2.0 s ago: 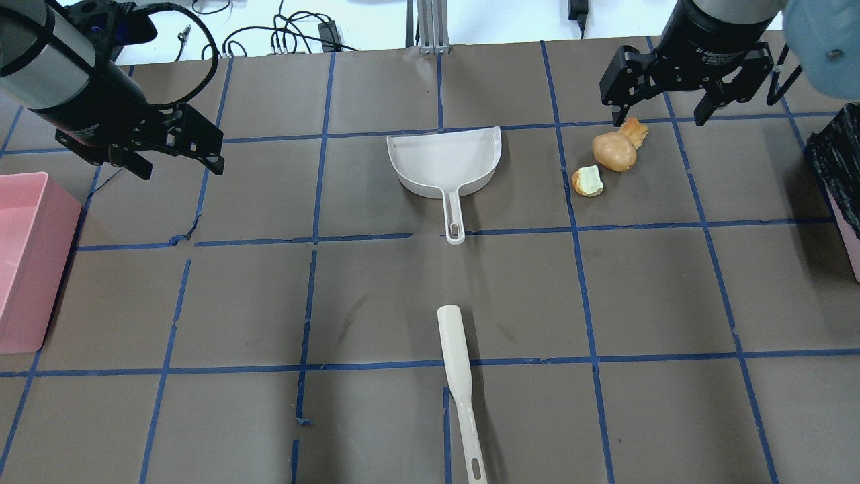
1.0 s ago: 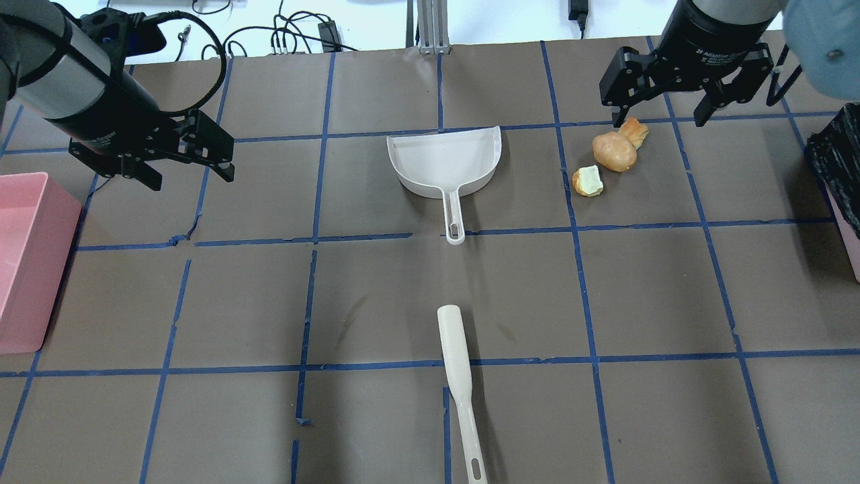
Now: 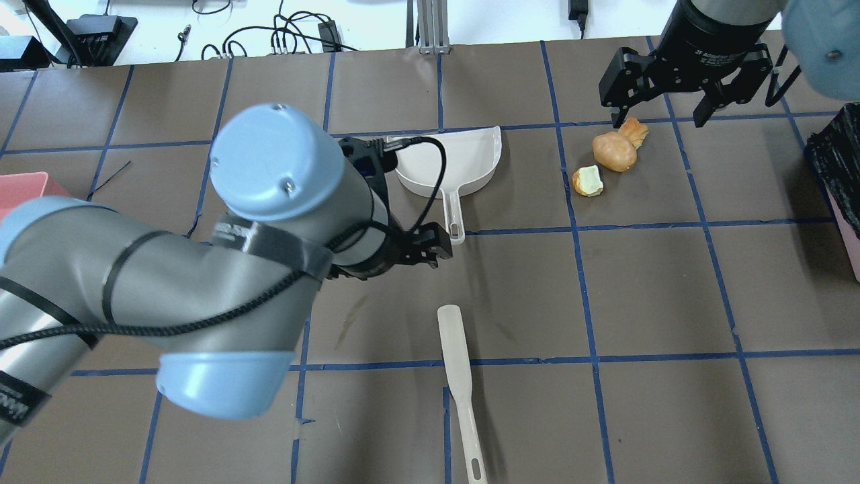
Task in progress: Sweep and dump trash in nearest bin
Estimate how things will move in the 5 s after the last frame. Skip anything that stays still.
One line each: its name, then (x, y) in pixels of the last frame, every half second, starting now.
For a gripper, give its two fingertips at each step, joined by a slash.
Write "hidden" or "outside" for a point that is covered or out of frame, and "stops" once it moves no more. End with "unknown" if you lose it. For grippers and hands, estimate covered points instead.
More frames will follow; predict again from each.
cream hand brush: (461, 390) (461, 390) (461, 390) (461, 390) (461, 390) (461, 390) (461, 390) (461, 390) (466, 389) (457, 384) (424, 353)
robot's left gripper: (364, 273)/(428, 261) (405, 346)/(466, 333) (423, 393)/(482, 376) (452, 414)/(510, 401) (440, 426)/(498, 422) (440, 428)/(496, 424) (442, 432)/(498, 428) (446, 436)/(496, 433) (464, 437)/(481, 436) (452, 443)/(470, 442) (426, 419)/(446, 418)
robot's right gripper: (617, 123)/(692, 122) (617, 124)/(692, 123) (616, 124)/(691, 123) (616, 127)/(691, 127) (616, 128)/(691, 127) (616, 128)/(691, 127) (616, 128)/(691, 127) (616, 127)/(690, 127) (616, 128)/(690, 127) (610, 123)/(684, 124) (579, 147)/(648, 148)

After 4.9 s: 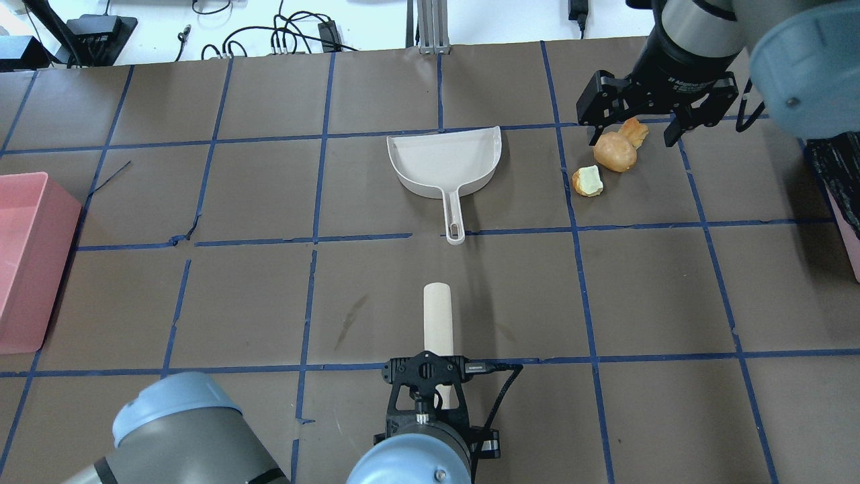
cream hand brush: (439, 372) (365, 282) (280, 232) (211, 196) (212, 195) (239, 177) (270, 157) (288, 156) (366, 161) (447, 168) (523, 169)
white dustpan: (445, 167) (445, 167) (445, 167) (445, 167) (445, 167) (444, 165) (446, 159) (487, 127) (588, 102) (681, 104) (736, 114)
robot's left gripper: (433, 433)/(453, 432) (363, 327)/(382, 326) (234, 251)/(251, 249) (197, 236)/(213, 233) (197, 235)/(214, 233) (214, 229)/(230, 227) (265, 194)/(281, 191) (280, 194)/(296, 191) (359, 196)/(374, 193) (449, 200)/(464, 197) (520, 199)/(535, 195)
robot's right gripper: (590, 140)/(660, 142) (528, 165)/(590, 165) (448, 188)/(502, 187) (430, 213)/(480, 210) (431, 219)/(476, 214) (443, 220)/(463, 218) (448, 211)/(465, 209) (511, 170)/(528, 165) (635, 138)/(652, 130) (765, 135)/(778, 123) (848, 127)/(852, 110)

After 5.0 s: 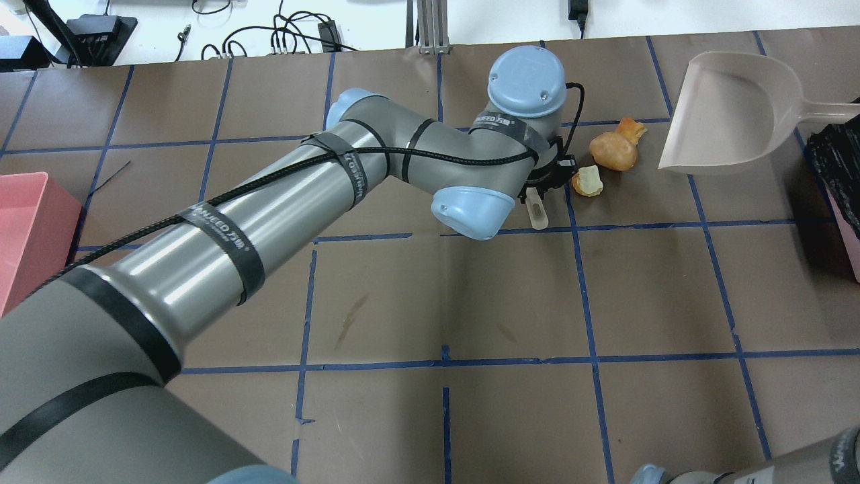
cream hand brush: (528, 169) (579, 186) (586, 185) (588, 182) (595, 174) (624, 167) (672, 179) (692, 169) (650, 161) (594, 198) (612, 209)
white dustpan: (739, 114) (743, 134) (725, 152) (717, 152) (708, 155) (699, 159) (693, 159) stops
brown potato-shaped lump: (614, 152) (617, 152) hidden hidden (640, 156) hidden hidden hidden hidden (680, 157) hidden
orange croissant piece: (632, 132) (632, 132) hidden hidden hidden hidden (644, 133) hidden hidden hidden (649, 129)
pale bread chunk: (587, 180) hidden hidden hidden hidden hidden hidden hidden hidden (656, 203) hidden
robot's left gripper: (525, 199)/(540, 196) (571, 218)/(585, 216) (578, 213)/(593, 211) (581, 209)/(595, 207) (589, 201)/(604, 199) (621, 199)/(636, 197) (663, 208)/(679, 207) (706, 206)/(724, 205) (641, 195)/(658, 195) (590, 232)/(605, 231) (610, 243)/(625, 241)
robot's right gripper: (851, 125)/(854, 109) (852, 119)/(847, 104) (820, 132)/(813, 118) (808, 136)/(802, 123) (795, 139)/(788, 126) (782, 143)/(775, 130) (778, 144)/(771, 131) stops

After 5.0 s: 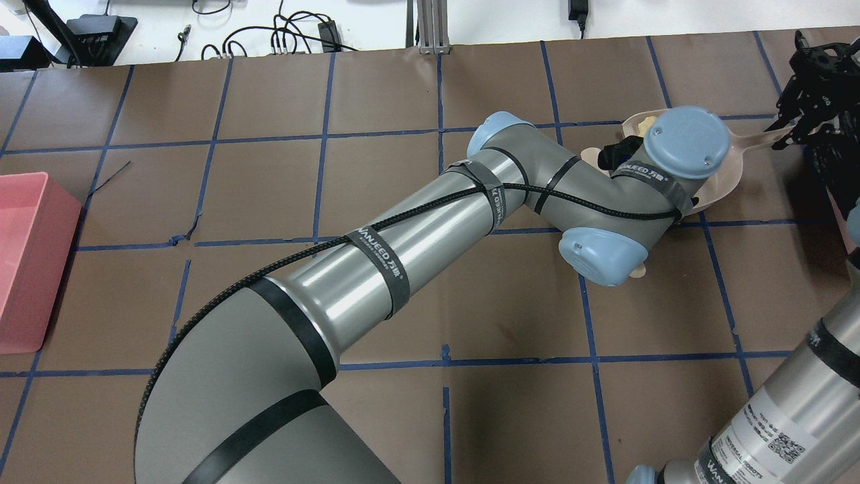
cream hand brush: (613, 210) (640, 202) (667, 187) (677, 161) (624, 146) (523, 174) (414, 250) (403, 295) (441, 328) (447, 342) (447, 354)
white dustpan: (692, 160) (692, 160) (692, 160) (693, 158) (695, 146) (712, 107) (751, 66) (840, 83) hidden hidden hidden
brown potato-shaped lump: hidden hidden (672, 156) hidden (681, 134) (708, 114) (761, 83) (855, 101) hidden hidden hidden
orange croissant piece: (649, 129) (651, 129) (652, 129) hidden (668, 110) (706, 89) (771, 60) (859, 81) hidden hidden hidden
pale bread chunk: hidden hidden hidden hidden (660, 171) (677, 133) (725, 89) (824, 114) hidden hidden hidden
robot's left gripper: (612, 243)/(627, 240) (644, 232)/(659, 228) (666, 220)/(681, 216) (693, 194)/(709, 189) (655, 182)/(673, 179) (501, 204)/(518, 203) (407, 291)/(424, 289) (405, 334)/(421, 330) (440, 369)/(458, 365) (446, 386)/(463, 386) (439, 392)/(456, 392)
robot's right gripper: (775, 147)/(768, 134) (775, 146)/(769, 134) (775, 147)/(768, 134) (775, 146)/(768, 134) (777, 141)/(771, 128) (788, 127)/(786, 113) (829, 111)/(829, 97) outside outside outside outside

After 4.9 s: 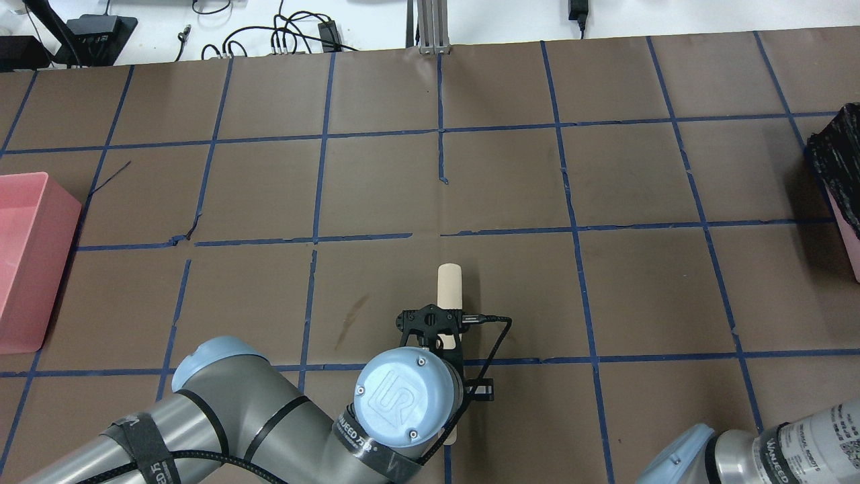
cream hand brush: (449, 351) (440, 365) (438, 377) (438, 379) (440, 381) (443, 383) (443, 383) (443, 383) (444, 383) (459, 385) (470, 387)
white dustpan: hidden hidden hidden hidden (817, 101) (725, 109) (654, 93) (596, 94) (549, 101) (527, 110) (507, 118)
robot's left gripper: (441, 390)/(458, 390) (431, 405)/(448, 404) (427, 417)/(444, 417) (430, 419)/(447, 418) (434, 421)/(451, 419) (437, 422)/(454, 421) (437, 422)/(454, 421) (437, 423)/(454, 422) (436, 422)/(453, 421) (427, 421)/(463, 419) (424, 409)/(475, 406)
robot's right gripper: outside outside outside outside outside (821, 145)/(831, 135) (711, 126)/(727, 121) (623, 123)/(641, 122) (565, 141)/(583, 140) (547, 151)/(566, 150) (527, 156)/(545, 155)

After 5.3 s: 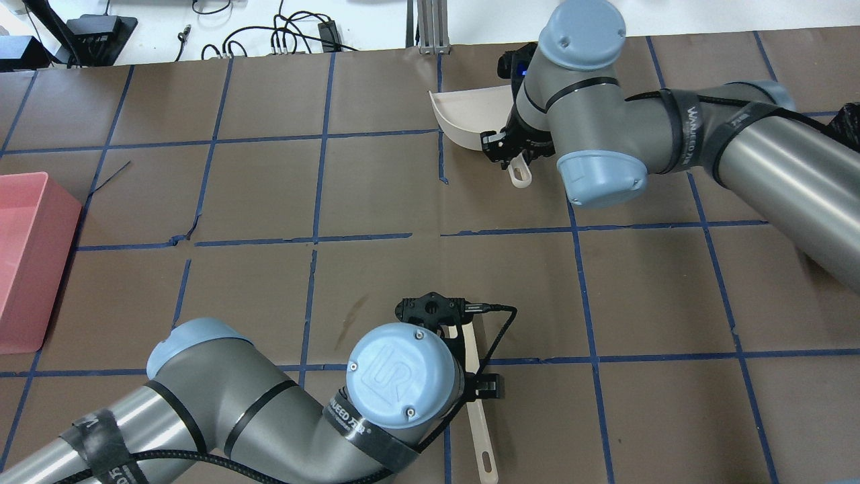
white dustpan: (490, 124) (469, 132) (459, 141) (447, 157) stops
robot's left gripper: (418, 390)/(480, 390) (373, 328)/(432, 333) (293, 272)/(350, 271) (207, 215)/(269, 212) (165, 175)/(230, 173) (157, 154)/(223, 152) (161, 153)/(228, 151) (178, 156)/(244, 156) (191, 156)/(257, 158) stops
robot's right gripper: (504, 164)/(522, 162) (478, 174)/(495, 173) (465, 183)/(482, 182) (450, 200)/(467, 198) (446, 204)/(463, 202) (445, 207)/(462, 206) (445, 209)/(462, 208) (439, 207)/(462, 208) (440, 188)/(468, 190) (479, 153)/(512, 154) (576, 169)/(622, 171)

